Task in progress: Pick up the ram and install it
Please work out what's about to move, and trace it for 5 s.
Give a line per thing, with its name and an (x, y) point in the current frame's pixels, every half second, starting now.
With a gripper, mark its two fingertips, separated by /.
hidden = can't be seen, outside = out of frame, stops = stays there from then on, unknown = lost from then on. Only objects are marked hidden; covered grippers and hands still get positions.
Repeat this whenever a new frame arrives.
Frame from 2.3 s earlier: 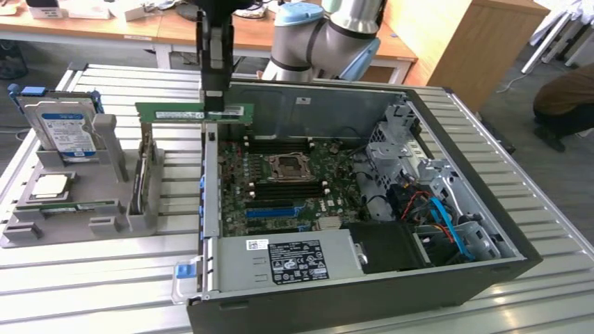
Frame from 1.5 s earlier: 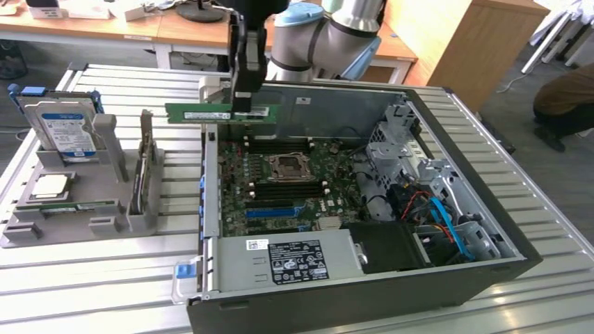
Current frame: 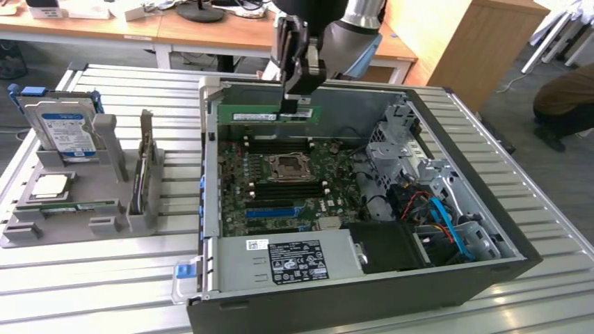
green RAM stick: (269, 115) (282, 116) (293, 116) (302, 116) (304, 115) (304, 115) (304, 114) (303, 112) (303, 109) stops
black robot gripper: (289, 113)/(288, 109) (302, 114)/(301, 110) (313, 114)/(312, 110) (322, 114)/(321, 110) (323, 114)/(322, 110) (324, 114)/(323, 110) (324, 113)/(323, 109) (323, 111)/(322, 107) (322, 109)/(321, 105) (320, 107)/(319, 103) (319, 105)/(318, 101)

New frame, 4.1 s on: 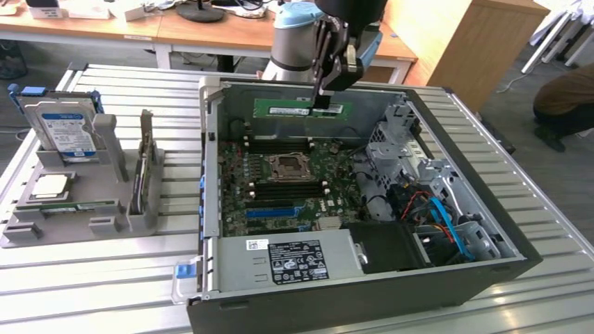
black robot gripper: (321, 109)/(320, 105) (320, 107)/(319, 103) (319, 104)/(318, 101) (317, 102)/(316, 98) (317, 102)/(316, 98) (316, 105)/(315, 101) (315, 109)/(314, 105) (314, 113)/(313, 109) (314, 116)/(313, 112) stops

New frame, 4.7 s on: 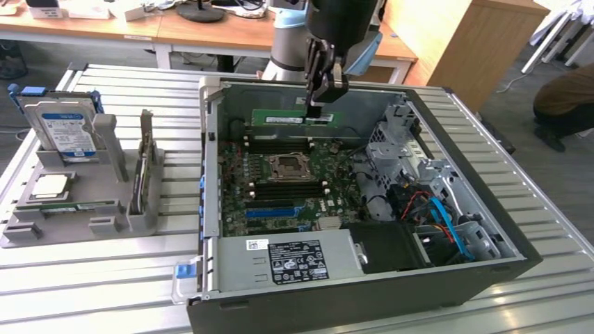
green RAM stick: (295, 119) (299, 119) (304, 119) (307, 120) (307, 120) (307, 121) (306, 122) (306, 122) (306, 125) stops
black robot gripper: (313, 118)/(312, 114) (317, 118)/(316, 114) (321, 119)/(320, 115) (325, 119)/(324, 115) (325, 120)/(324, 116) (324, 120)/(323, 116) (324, 121)/(323, 117) (324, 122)/(323, 118) (323, 124)/(322, 120) stops

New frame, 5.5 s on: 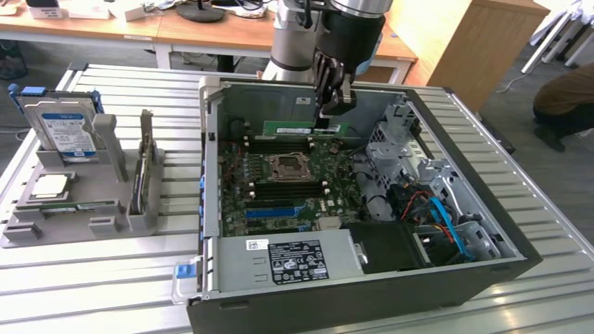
green RAM stick: (304, 129) (304, 129) (304, 130) (303, 132) (303, 135) (302, 139) (301, 143) (300, 146) (300, 149) stops
black robot gripper: (321, 129)/(320, 125) (321, 129)/(320, 125) (321, 130)/(320, 126) (320, 132)/(319, 128) (320, 135)/(319, 131) (319, 139)/(318, 135) (317, 143)/(316, 139) (316, 146)/(315, 142) (316, 148)/(315, 145) stops

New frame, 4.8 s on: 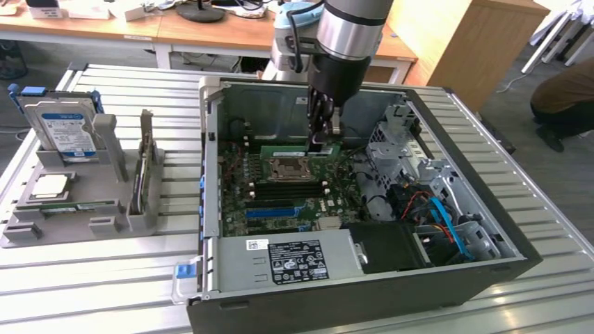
green RAM stick: (299, 152) (299, 154) (298, 157) (298, 159) (297, 162) (297, 164) (297, 166) (296, 168) stops
black robot gripper: (315, 152)/(314, 148) (315, 154)/(314, 151) (314, 157)/(313, 153) (314, 159)/(313, 155) (313, 161)/(312, 157) (312, 163)/(311, 160) (312, 166)/(311, 162) (312, 168)/(311, 164) stops

